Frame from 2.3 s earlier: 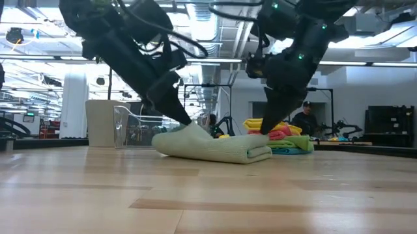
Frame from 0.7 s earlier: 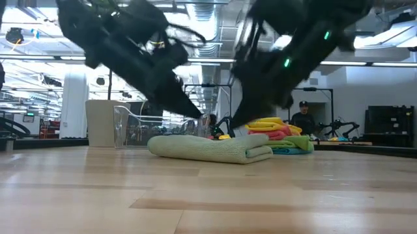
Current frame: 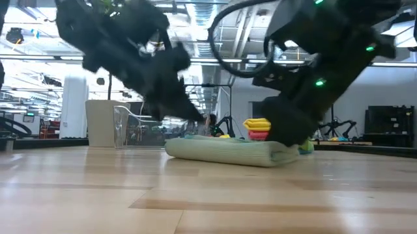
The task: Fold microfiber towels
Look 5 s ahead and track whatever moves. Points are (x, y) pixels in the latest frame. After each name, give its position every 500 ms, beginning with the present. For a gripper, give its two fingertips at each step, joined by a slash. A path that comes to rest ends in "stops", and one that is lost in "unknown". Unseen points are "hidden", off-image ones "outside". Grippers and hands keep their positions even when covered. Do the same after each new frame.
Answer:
pale green towel: (232, 151) (272, 155) (296, 157) (283, 155) stops
yellow towel: (272, 125) (272, 125) (272, 125) (272, 125) (272, 125) (272, 125) (272, 125) (272, 125) (259, 125) (247, 124) (235, 124)
pink towel: (270, 134) (270, 134) (270, 134) (270, 134) (270, 134) (270, 134) (270, 134) (270, 134) (256, 133) (242, 132) (227, 131)
lime green towel: (285, 142) (285, 142) (285, 142) (285, 142) (285, 142) (285, 142) (285, 142) (285, 142) (268, 142) (251, 141) (233, 140)
blue towel: (287, 150) hidden hidden hidden hidden hidden hidden hidden hidden hidden (229, 148)
robot's left gripper: (204, 127)/(204, 127) (221, 92)/(221, 92) (255, 150)/(255, 150) (249, 151)/(249, 151) (251, 134)/(251, 134) (237, 75)/(245, 66) (232, 68)/(237, 54) (231, 70)/(236, 56) (224, 85)/(232, 73) (207, 103)/(216, 88) (191, 122)/(203, 104)
robot's right gripper: (270, 169)/(271, 168) (320, 174)/(319, 173) (323, 161)/(322, 161) (312, 103)/(312, 102) (338, 157)/(338, 156) (312, 76)/(318, 78) (297, 97)/(308, 99) (280, 128)/(288, 130) (288, 153)/(298, 153) (262, 136)/(272, 138) (254, 133)/(264, 136)

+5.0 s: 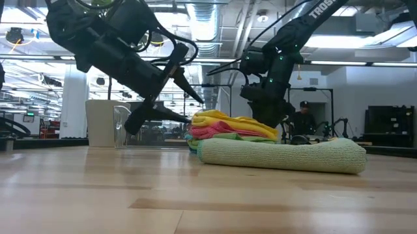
yellow towel: (235, 124) (236, 123) (238, 122) (240, 122) (241, 115) (248, 96) (277, 44) (297, 45) (321, 33) (336, 30) (321, 42)
pink towel: (227, 131) (229, 131) (231, 130) (233, 130) (239, 126) (248, 107) (281, 51) (302, 66) (322, 48) (335, 44) (321, 68)
lime green towel: (233, 140) (234, 140) (234, 139) (235, 138) (241, 136) (251, 120) (289, 70) (291, 93) (305, 61) (316, 51) (308, 87)
blue towel: (229, 148) (230, 148) (231, 148) (232, 148) (236, 146) (240, 133) (284, 103) (287, 117) (293, 91) (298, 83) (295, 111)
robot's left gripper: (191, 122)/(203, 104) (179, 135)/(196, 116) (191, 153)/(208, 135) (211, 159)/(228, 141) (221, 152)/(228, 145) (236, 121)/(238, 119) (273, 74)/(275, 71) (270, 84)/(272, 80) (287, 52)/(289, 48) (301, 42)/(303, 37) (302, 71)/(305, 67)
robot's right gripper: (254, 133)/(264, 136) (250, 130)/(258, 135) (246, 129)/(254, 134) (252, 141)/(261, 146) (246, 141)/(249, 144) (253, 115)/(254, 116) (287, 96)/(288, 97) (312, 75)/(314, 77) (315, 72)/(317, 74) (331, 64)/(333, 67) (335, 69)/(337, 72)

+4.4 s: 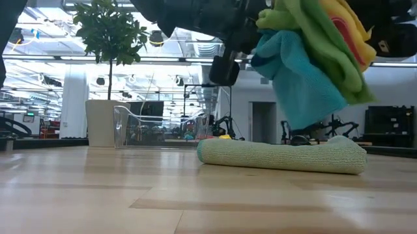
pale green towel: (281, 156) (281, 156) (281, 156) (281, 157) (280, 157) (280, 157) (280, 157) (277, 157) (272, 157) stops
yellow towel: (339, 27) (324, 40) (309, 60) (300, 69) (292, 79) (281, 90) (273, 99) (269, 101) (265, 103) (264, 108) (264, 111)
pink towel: (338, 39) (324, 64) (309, 94) (297, 100) (284, 107) (272, 114) (265, 119) (261, 120) (257, 120) stops
lime green towel: (317, 44) (309, 80) (300, 115) (290, 121) (280, 127) (273, 131) (271, 132) (269, 132) (265, 132) stops
blue towel: (299, 78) (296, 105) (290, 130) (283, 135) (277, 139) (272, 142) (272, 143) (269, 142) (265, 141) stops
robot's left gripper: (298, 39)/(300, 35) (305, 66)/(308, 61) (275, 108)/(279, 104) (239, 137)/(254, 127) (239, 138)/(258, 125) (217, 143)/(243, 128) (192, 111)/(215, 97) (208, 39)/(225, 15) (233, 78)/(245, 66) (229, 110)/(236, 105) (229, 126)/(229, 126)
robot's right gripper: (329, 63)/(332, 66) (336, 70)/(338, 72) (329, 90)/(332, 92) (301, 106)/(306, 110) (298, 105)/(308, 112) (293, 131)/(308, 135) (291, 133)/(307, 137) (284, 133)/(301, 137) stops

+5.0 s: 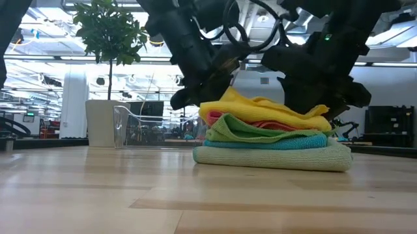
yellow towel: (264, 111) (268, 108) (271, 107) (270, 107) (268, 107) (268, 112) (267, 118) (266, 120) (268, 113) (267, 108) (256, 107)
pink towel: (257, 124) (260, 120) (263, 118) (261, 119) (259, 120) (258, 122) (256, 126) (257, 127) (259, 124) (258, 121) (248, 119)
robot's left gripper: (229, 126)/(229, 126) (232, 122)/(232, 122) (231, 120)/(231, 120) (216, 92)/(216, 91) (234, 61)/(234, 61) (242, 89)/(242, 89) (217, 114)/(217, 114) (215, 130)/(215, 130) (216, 129)/(218, 127) (216, 113)/(226, 94) (203, 118)/(217, 93)
robot's right gripper: (286, 135)/(303, 139) (310, 82)/(328, 94) (277, 93)/(295, 104) (285, 141)/(299, 147) (283, 141)/(297, 145) (279, 141)/(292, 146) (279, 141)/(293, 146) (278, 141)/(295, 146) (286, 80)/(305, 93) (310, 78)/(329, 93) (295, 60)/(317, 83)

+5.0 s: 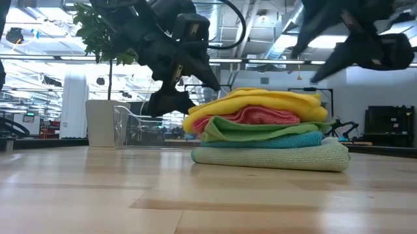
pale green towel: (270, 157) (270, 157) (270, 157) (270, 157) (270, 158) (270, 158) (270, 157) (268, 155) (265, 153) (248, 147) (218, 111)
yellow towel: (256, 107) (255, 107) (255, 107) (255, 109) (255, 111) (256, 112) (256, 112) (250, 113) (243, 114) (234, 113) (209, 76)
pink towel: (248, 119) (247, 119) (247, 119) (247, 122) (246, 126) (246, 127) (246, 127) (242, 128) (236, 129) (228, 129) (205, 89)
lime green towel: (262, 130) (262, 130) (262, 130) (262, 132) (262, 134) (262, 135) (262, 135) (255, 137) (246, 141) (235, 142) (211, 103)
blue towel: (262, 140) (262, 140) (262, 140) (262, 142) (262, 144) (262, 144) (262, 144) (259, 143) (255, 142) (242, 139) (216, 102)
robot's left gripper: (203, 118)/(217, 93) (208, 75)/(218, 43) (198, 84)/(208, 54) (175, 98)/(188, 69) (182, 129)/(196, 98) (191, 135)/(205, 103) (191, 138)/(207, 108) (203, 161)/(223, 129) (214, 158)/(231, 129) (223, 145)/(226, 140) (209, 103)/(212, 99)
robot's right gripper: (295, 60)/(317, 83) (290, 53)/(306, 76) (283, 63)/(301, 84) (309, 82)/(344, 103) (288, 105)/(328, 126) (297, 106)/(343, 132) (307, 118)/(357, 142) (300, 134)/(349, 160) (270, 138)/(304, 165) (255, 138)/(264, 146) (224, 97)/(230, 103)

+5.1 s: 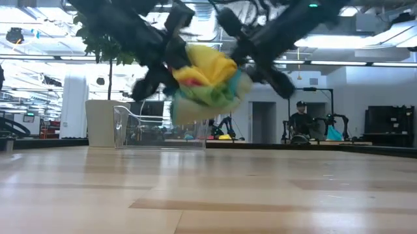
pale green towel: (211, 102) (169, 70) (168, 98) (167, 123) (170, 130) (171, 135) (172, 138) (173, 140) stops
yellow towel: (203, 66) (167, 42) (163, 74) (159, 100) (159, 102) (159, 106) (160, 111) (161, 115) (161, 118) stops
pink towel: (199, 79) (163, 56) (160, 88) (157, 113) (155, 114) (156, 117) (158, 122) (160, 126) stops
lime green towel: (205, 93) (166, 65) (163, 95) (161, 119) (161, 123) (162, 127) (163, 130) (164, 133) stops
blue towel: (210, 93) (167, 66) (166, 96) (164, 121) (165, 127) (166, 131) (168, 135) (169, 137) stops
robot's left gripper: (203, 91)/(205, 87) (166, 58)/(168, 56) (151, 99)/(153, 97) (151, 116)/(154, 114) (143, 119)/(157, 113) (138, 120)/(156, 112) (135, 117)/(151, 110) (134, 106)/(149, 97) (120, 83)/(134, 73) (129, 68)/(141, 53) (112, 10)/outside
robot's right gripper: (216, 86)/(222, 92) (176, 52)/(179, 57) (164, 90)/(167, 94) (171, 105)/(177, 109) (169, 105)/(184, 115) (175, 105)/(192, 115) (177, 94)/(195, 101) (160, 80)/(174, 92) (156, 106)/(171, 117) (164, 54)/(175, 68) outside/(292, 1)

